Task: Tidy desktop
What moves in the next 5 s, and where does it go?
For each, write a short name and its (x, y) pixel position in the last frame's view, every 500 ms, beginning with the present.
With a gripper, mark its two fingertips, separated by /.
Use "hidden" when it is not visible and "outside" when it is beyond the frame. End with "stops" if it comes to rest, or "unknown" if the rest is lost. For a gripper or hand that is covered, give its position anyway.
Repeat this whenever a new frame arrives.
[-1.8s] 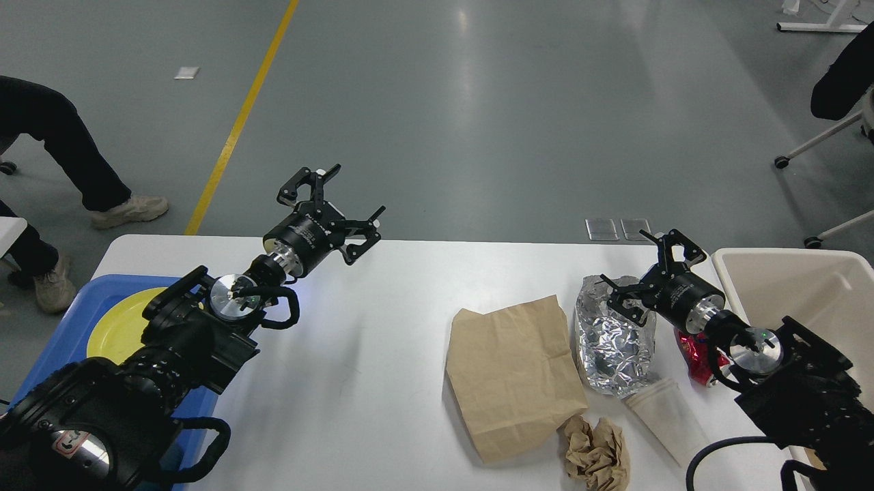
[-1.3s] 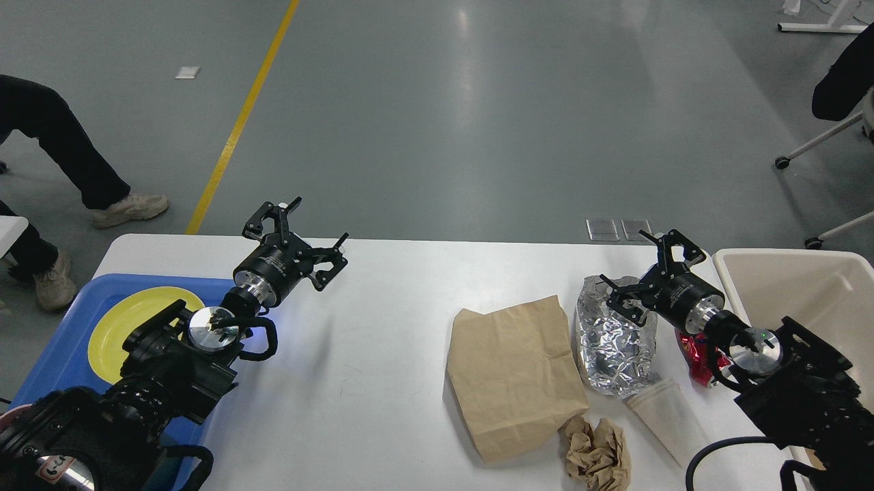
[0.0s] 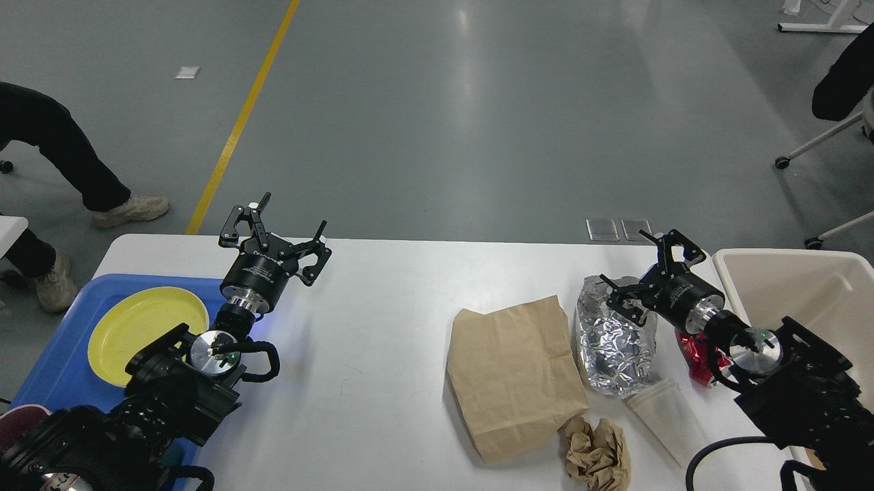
robot's right gripper: (635, 231)/(600, 272) (642, 223)/(607, 264) (721, 173)/(680, 217) (697, 191)/(658, 234) (697, 196)/(658, 238) (730, 172)/(688, 216) (858, 211)/(833, 267) outside outside outside outside

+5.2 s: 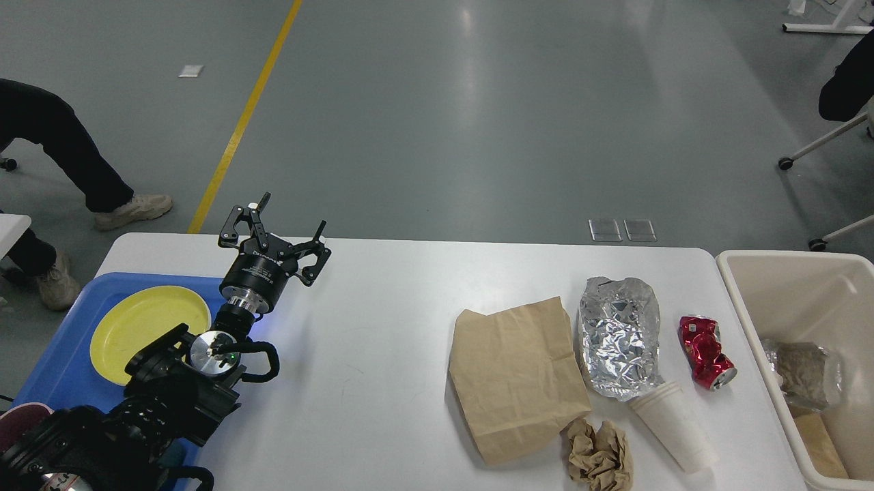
crumpled aluminum foil: (616, 336) (616, 336) (616, 336) (616, 336) (617, 336) (619, 336) (633, 279) (697, 85) hidden hidden hidden
robot's right gripper: (860, 28)/outside (727, 107)/(810, 93) (632, 256)/(691, 240) (636, 296)/(692, 291) (639, 306)/(673, 310) (652, 330)/(652, 330) (674, 270)/(674, 270) (737, 86)/(737, 86) outside outside outside

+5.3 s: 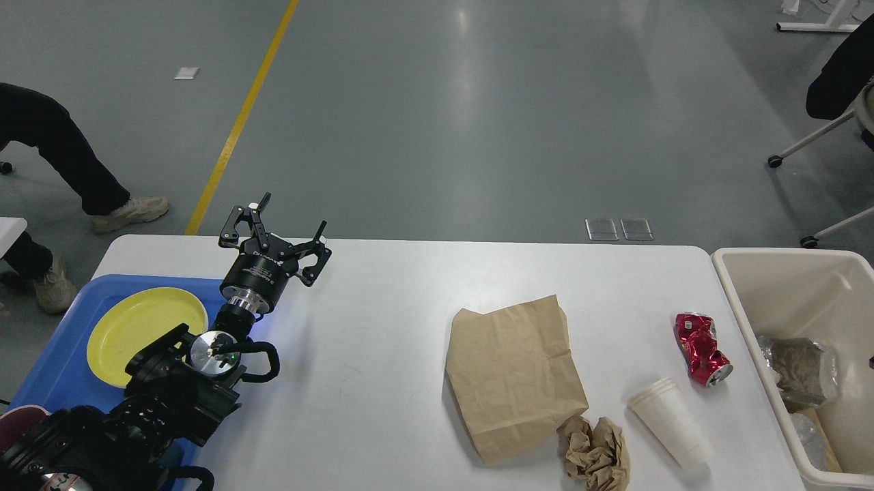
flat brown paper bag: (515, 376) (515, 376) (515, 376) (515, 376) (515, 376) (515, 376) (515, 376) (515, 376) (527, 368) (534, 360) (534, 359)
robot's right gripper: outside (871, 297)/outside (732, 217)/(808, 217) (594, 249)/(657, 244) (584, 334)/(640, 337) (585, 304)/(642, 310) (534, 309)/(589, 317) (532, 338)/(585, 349) (566, 343)/(566, 343) (599, 258)/(599, 258) (612, 229)/(618, 231)

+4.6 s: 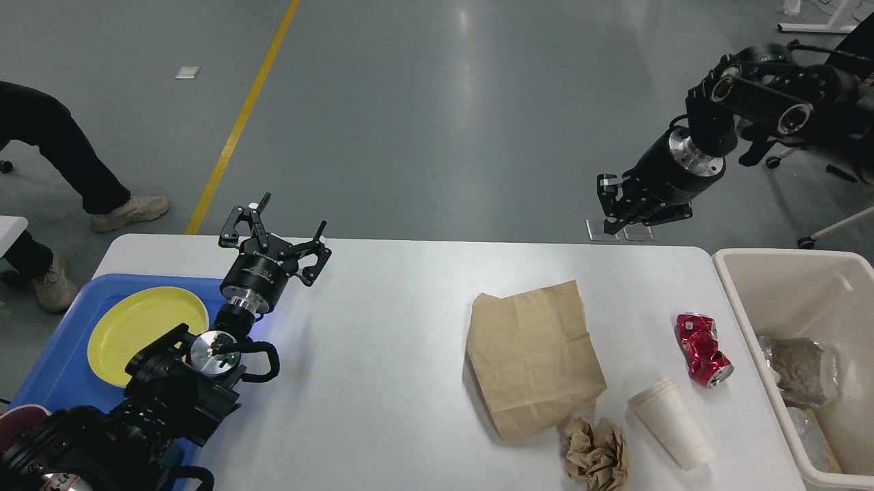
flat brown paper bag: (534, 359) (534, 359) (534, 359) (535, 359) (538, 353) (547, 351) (549, 336) (578, 311) (735, 112) (869, 129) hidden
robot's right gripper: (611, 230)/(611, 230) (594, 229)/(641, 238) (597, 240)/(655, 253) (554, 329)/(609, 340) (560, 323)/(606, 335) (584, 343)/(584, 343) (587, 332)/(587, 332) (614, 298)/(614, 298) (775, 108)/(775, 108) outside outside

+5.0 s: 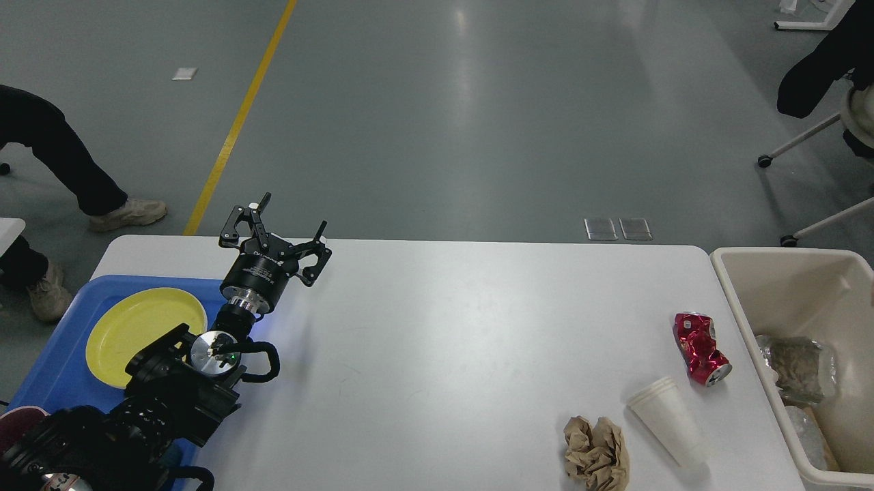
flat brown paper bag: hidden (837, 371) (822, 408) stops
crushed red can: (703, 349) (703, 349) (703, 349) (703, 349) (703, 349) (703, 349) (703, 349) (704, 338) (705, 323) (712, 282) hidden
robot's right gripper: outside (873, 362)/outside (825, 365)/outside (799, 294)/(871, 310) (667, 283)/(729, 278) (690, 336)/(749, 329) (688, 368)/(746, 363) (703, 373)/(734, 372) (704, 378)/(704, 378) (720, 303)/(720, 303) (863, 143)/(863, 143)

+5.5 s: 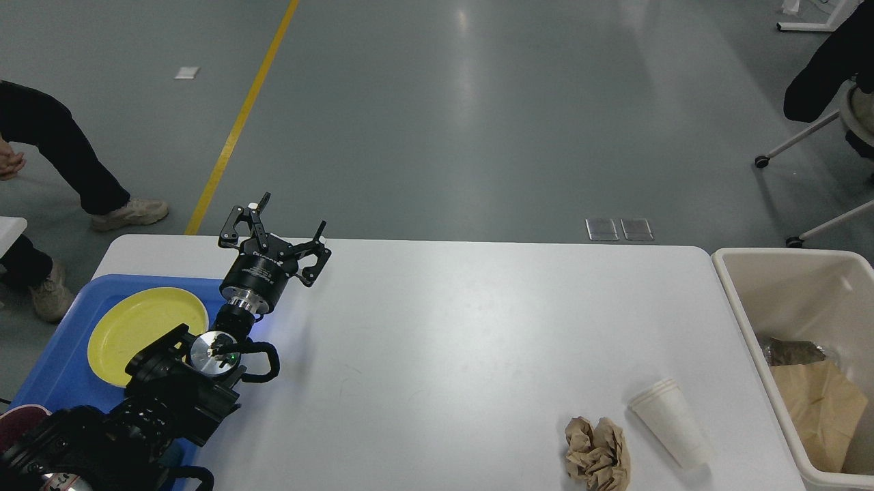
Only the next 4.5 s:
crushed red can: hidden hidden (858, 450) (837, 449) stops
robot's right gripper: outside outside (852, 363)/outside (844, 334)/outside (757, 298)/(830, 300) (677, 306)/(741, 283) (624, 381)/(678, 358) (623, 402)/(679, 388) (627, 391)/(684, 380) (637, 407)/(695, 397)

